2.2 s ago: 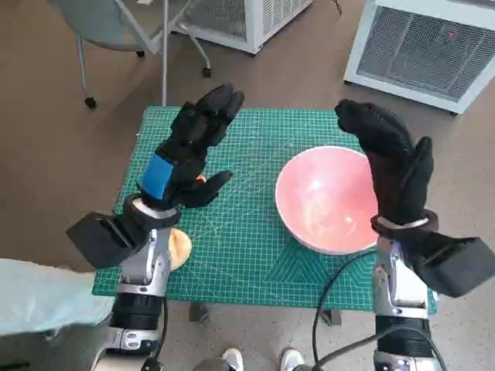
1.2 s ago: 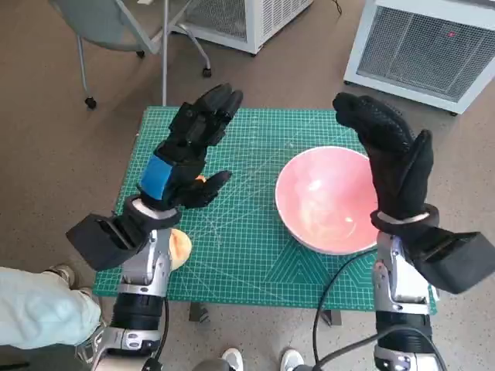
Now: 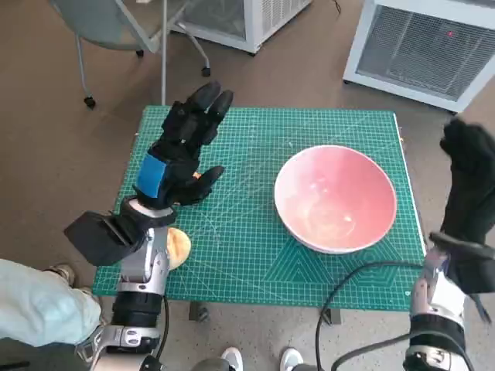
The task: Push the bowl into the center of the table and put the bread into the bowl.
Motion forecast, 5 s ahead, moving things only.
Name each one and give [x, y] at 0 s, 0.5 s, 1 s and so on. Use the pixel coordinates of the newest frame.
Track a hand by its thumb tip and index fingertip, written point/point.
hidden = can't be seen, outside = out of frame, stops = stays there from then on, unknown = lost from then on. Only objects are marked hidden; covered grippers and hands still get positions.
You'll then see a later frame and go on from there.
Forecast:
pink bowl: [336, 200] [335, 199] [333, 199] [311, 193] [292, 190] [281, 190] [271, 189] stops
left robot hand: [223, 169]/[230, 94] [221, 169]/[229, 94] [218, 169]/[227, 93] [211, 173]/[219, 95] [206, 177]/[212, 98] [203, 178]/[207, 101] [201, 178]/[203, 102] [209, 176]/[212, 98] [227, 174]/[237, 91] [232, 172]/[244, 86] [212, 170]/[218, 89]
right robot hand: [493, 157]/[454, 122] [469, 166]/[429, 141] [436, 164]/[404, 148] [412, 149]/[378, 138] [392, 137]/[358, 130] [377, 129]/[345, 124] [372, 117]/[338, 111] [399, 109]/[346, 90] [420, 127]/[344, 92] [428, 137]/[347, 96] [424, 138]/[344, 98]

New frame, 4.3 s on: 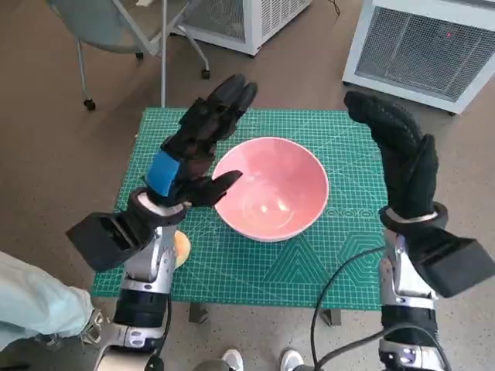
oblong bread loaf: hidden hidden [177, 190] [177, 190] [177, 190] [177, 190] hidden [182, 189] [179, 155] [196, 128] [235, 151]
left robot hand: [240, 173]/[254, 85] [220, 171]/[229, 88] [200, 169]/[203, 90] [187, 178]/[192, 106] [179, 194]/[191, 132] [172, 209]/[189, 157] [177, 209]/[193, 164] [181, 208]/[196, 169] [176, 173]/[194, 131] [191, 149]/[219, 100] [227, 167]/[261, 126]
right robot hand: [429, 137]/[348, 95] [426, 137]/[345, 97] [422, 138]/[342, 99] [420, 138]/[339, 100] [417, 137]/[337, 101] [415, 136]/[335, 101] [415, 137]/[334, 103] [415, 140]/[335, 107] [413, 139]/[335, 107] [413, 140]/[333, 109] [415, 143]/[334, 111]

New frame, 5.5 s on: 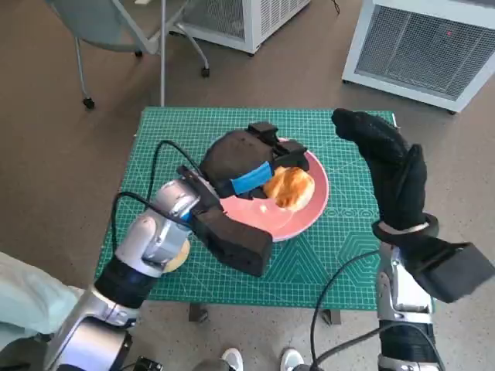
oblong bread loaf: [279, 185] [275, 193] [272, 188] [270, 195] [271, 201] [275, 188] stops
round bread bun: [168, 250] [168, 250] [168, 250] [168, 250] [168, 250] [168, 250] [168, 250] [168, 250] [166, 245] [160, 235] [155, 223]
left robot hand: [269, 196]/[307, 165] [261, 207]/[302, 175] [252, 217]/[302, 159] [187, 226]/[236, 144] [142, 255]/[187, 173] [132, 276]/[177, 195] [148, 281]/[189, 206] [157, 277]/[198, 219] [159, 269]/[198, 225] [158, 258]/[190, 219] [156, 247]/[184, 211]
right robot hand: [417, 146]/[336, 113] [421, 150]/[340, 115] [418, 151]/[338, 117] [414, 151]/[333, 117] [409, 149]/[329, 117] [405, 147]/[326, 118] stops

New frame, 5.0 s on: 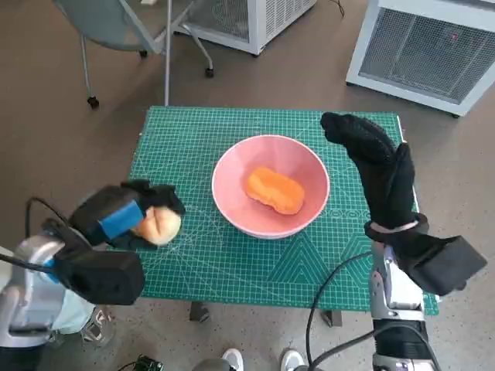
round bread bun: [155, 223] [183, 171] [262, 163] [284, 186] [278, 193] [259, 204] [254, 206] stops
left robot hand: [156, 247]/[184, 211] [184, 197]/[213, 157] [255, 187]/[293, 148] [275, 206]/[314, 175] [270, 215]/[307, 181] [259, 211]/[305, 158] [248, 192]/[282, 114] [246, 154]/[239, 62] [233, 145]/[228, 60] [232, 148]/[229, 61] [230, 151]/[230, 62]
right robot hand: [405, 144]/[325, 117] [403, 144]/[324, 117] [405, 144]/[326, 117] [417, 148]/[335, 117] [422, 150]/[339, 117] [424, 149]/[340, 117] [425, 142]/[340, 111] [434, 123]/[343, 90] [423, 113]/[339, 79] [423, 110]/[338, 77] [423, 108]/[338, 75]

